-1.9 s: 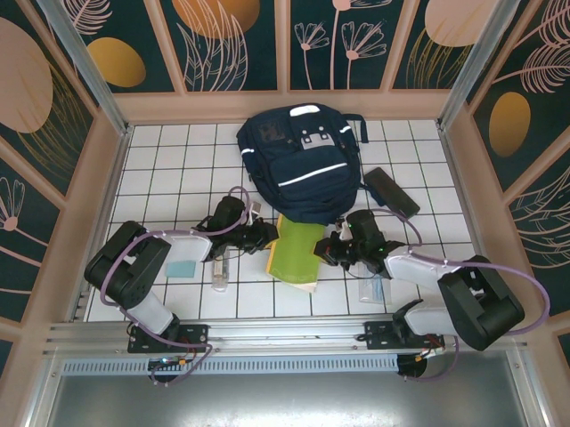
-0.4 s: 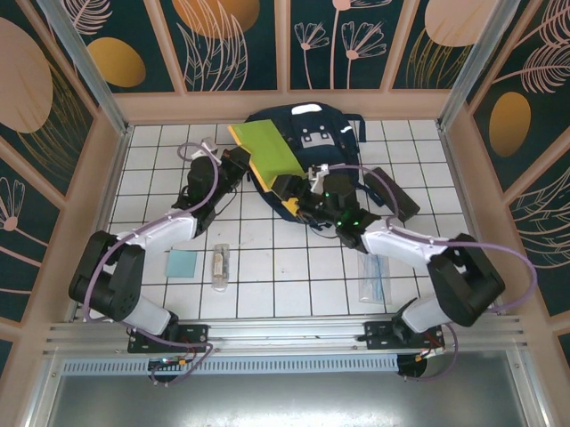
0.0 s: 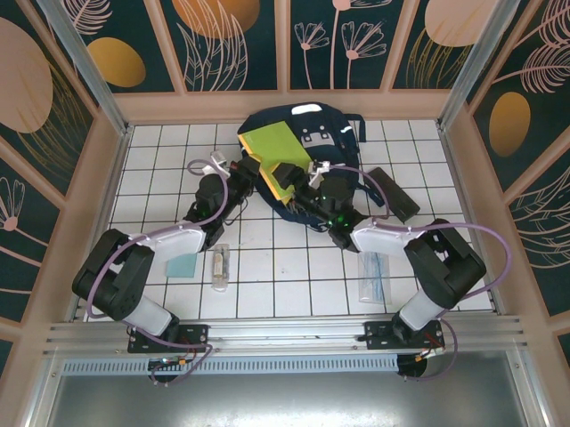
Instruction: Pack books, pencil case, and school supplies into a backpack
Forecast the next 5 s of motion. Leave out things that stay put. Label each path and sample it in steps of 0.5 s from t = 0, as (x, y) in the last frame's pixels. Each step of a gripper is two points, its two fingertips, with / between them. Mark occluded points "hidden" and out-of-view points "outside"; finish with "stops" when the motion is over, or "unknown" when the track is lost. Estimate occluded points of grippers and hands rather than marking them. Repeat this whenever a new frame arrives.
green notebook with yellow spine: (276, 162) (291, 157) (388, 154) (395, 166) (401, 178) (392, 187) (362, 190) (341, 180) (320, 170) (312, 164) hidden
robot's left gripper: (248, 156)/(248, 156) (250, 164)/(252, 148) (278, 151)/(296, 144) (292, 169)/(310, 176) (294, 182)/(303, 187) (302, 169)/(303, 170) (301, 147)/(301, 147) (305, 147)/(306, 147) (305, 145)/(306, 144) (307, 141)/(307, 141) (300, 158)/(312, 154)
robot's right gripper: (272, 166)/(278, 181) (295, 167)/(296, 168) (381, 163)/(382, 164) (402, 192)/(403, 193) (401, 195)/(402, 196) (400, 194)/(400, 195) (363, 200)/(364, 201) (325, 165)/(325, 166) (300, 152)/(302, 154) (320, 168)/(331, 185) (365, 184)/(387, 203)

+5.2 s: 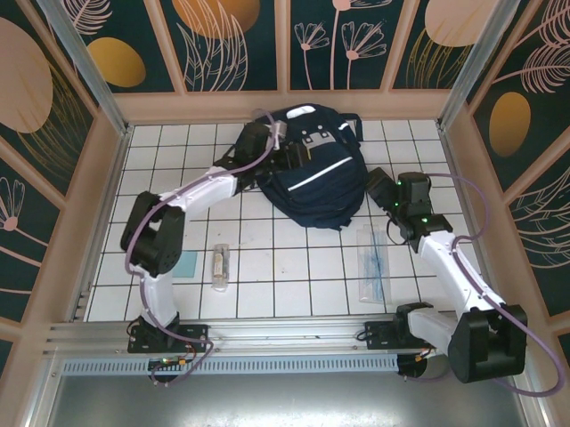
navy blue backpack: (305, 165) (305, 165) (305, 165) (298, 169) (291, 171) (294, 171) (298, 172) (300, 171) stops
robot's left gripper: (285, 156)/(299, 149) (231, 156)/(243, 145) (237, 168)/(243, 161) (236, 179)/(236, 178) (245, 197)/(245, 197) (250, 188)/(250, 187) (251, 183)/(251, 182) (250, 184)/(250, 184) (253, 184)/(253, 183) (256, 182)/(256, 182) (252, 180)/(252, 180)
robot's right gripper: (377, 182)/(401, 202) (374, 177)/(398, 194) (327, 190)/(352, 201) (313, 202)/(337, 213) (327, 177)/(349, 186) (295, 200)/(318, 202) (265, 220)/(283, 219) (268, 203)/(279, 202) (272, 204)/(274, 204) (282, 216)/(283, 216) (294, 222)/(295, 222)

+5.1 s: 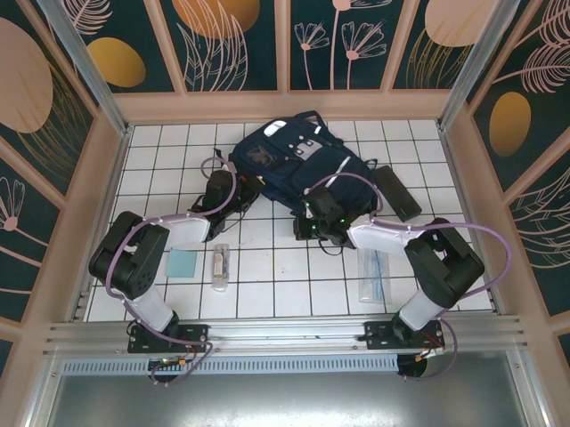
navy blue backpack: (304, 170) (304, 170) (305, 170) (305, 169) (300, 166) (292, 163) (291, 166) (290, 170) (286, 169) (282, 167) (278, 166)
robot's left gripper: (251, 180)/(251, 180) (242, 174)/(242, 174) (243, 160)/(243, 160) (240, 158)/(241, 158) (218, 162)/(233, 144) (233, 207)/(244, 187) (242, 199)/(242, 198) (233, 196)/(234, 196) (227, 196)/(228, 196) (228, 196)/(228, 195) (223, 194)/(224, 193)
robot's right gripper: (297, 223)/(298, 223) (306, 229)/(307, 229) (294, 236)/(295, 236) (317, 244)/(318, 244) (286, 225)/(286, 225) (255, 218)/(256, 218) (267, 238)/(268, 238) (312, 237)/(313, 236) (338, 211)/(339, 210) (346, 185)/(346, 184) (342, 174)/(347, 168)

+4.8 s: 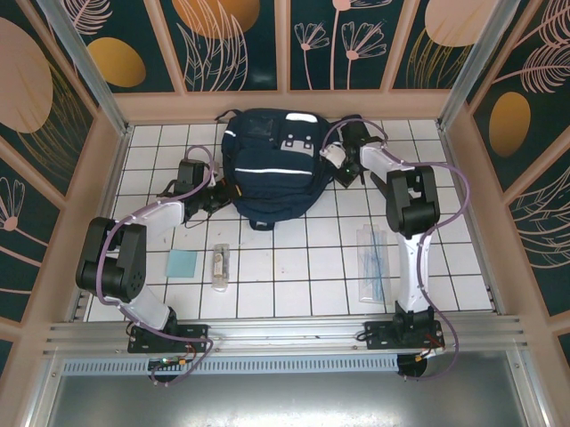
navy blue backpack: (278, 165) (277, 167) (274, 169) (273, 169) (278, 174) (284, 176) (290, 178) (294, 175) stops
robot's left gripper: (227, 194)/(228, 193) (218, 196)/(220, 195) (186, 193)/(205, 171) (206, 214)/(220, 190) (203, 195)/(219, 173) (203, 170)/(224, 152) (229, 193)/(249, 176) (235, 192)/(252, 174) (234, 191)/(253, 174) (243, 199)/(263, 188) (248, 207)/(265, 188)
robot's right gripper: (343, 174)/(343, 173) (345, 169)/(359, 160) (338, 149)/(354, 149) (330, 143)/(335, 145) (337, 169)/(337, 169) (324, 191)/(338, 195) (303, 198)/(317, 199) (299, 197)/(314, 198) (280, 194)/(293, 194) (341, 172)/(358, 178) (291, 193)/(305, 190)

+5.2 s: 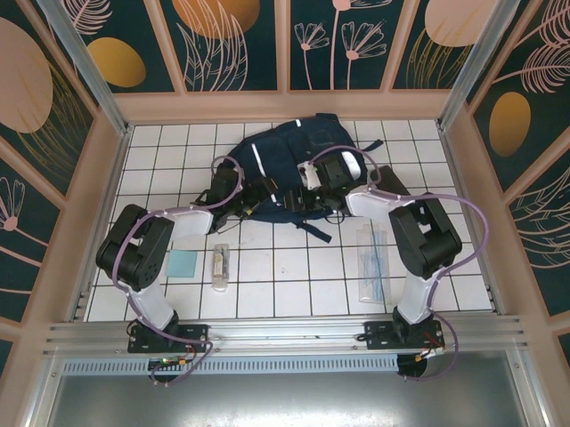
navy blue backpack: (296, 170) (290, 166) (289, 165) (288, 165) (287, 165) (284, 161) stops
robot's left gripper: (247, 203)/(263, 184) (243, 197)/(258, 178) (239, 191)/(253, 172) (237, 190)/(253, 172) (251, 185)/(269, 180) (271, 196)/(284, 196) (277, 192)/(283, 192) (279, 192)/(279, 192) (258, 197)/(258, 197) (258, 193)/(258, 193) (246, 197)/(247, 197)
robot's right gripper: (288, 198)/(304, 194) (281, 193)/(296, 185) (272, 201)/(282, 191) (279, 195)/(290, 188) (339, 168)/(356, 175) (339, 164)/(353, 172) (340, 164)/(353, 171) (341, 164)/(354, 171) (340, 165)/(352, 172) (340, 165)/(352, 172) (355, 161)/(368, 168)

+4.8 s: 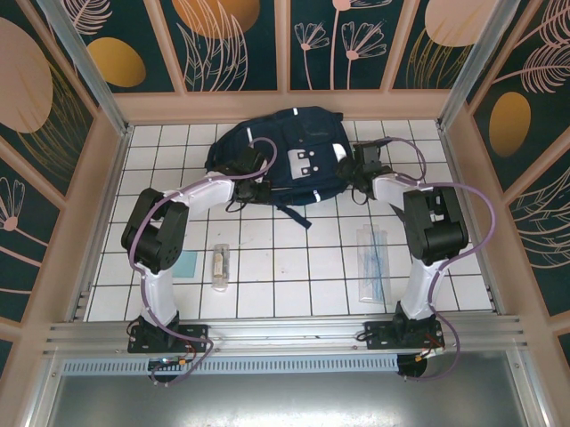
navy blue backpack: (282, 158) (291, 163) (299, 167) (305, 170) (305, 170) (305, 171) (298, 172) (285, 171) (285, 168) stops
robot's left gripper: (251, 194)/(252, 194) (261, 197)/(262, 197) (299, 200)/(299, 200) (297, 205)/(297, 205) (284, 208)/(285, 207) (249, 199)/(249, 199) (239, 193)/(239, 193) (267, 214)/(267, 214) (294, 196)/(294, 196) (301, 195)/(302, 195) (291, 202)/(291, 202)
robot's right gripper: (344, 164)/(357, 170) (353, 162)/(370, 170) (324, 202)/(334, 215) (314, 194)/(315, 197) (317, 194)/(317, 194) (320, 193)/(320, 193) (325, 189)/(325, 189) (333, 164)/(333, 164) (344, 162)/(357, 171) (319, 188)/(330, 199) (328, 191)/(328, 192)

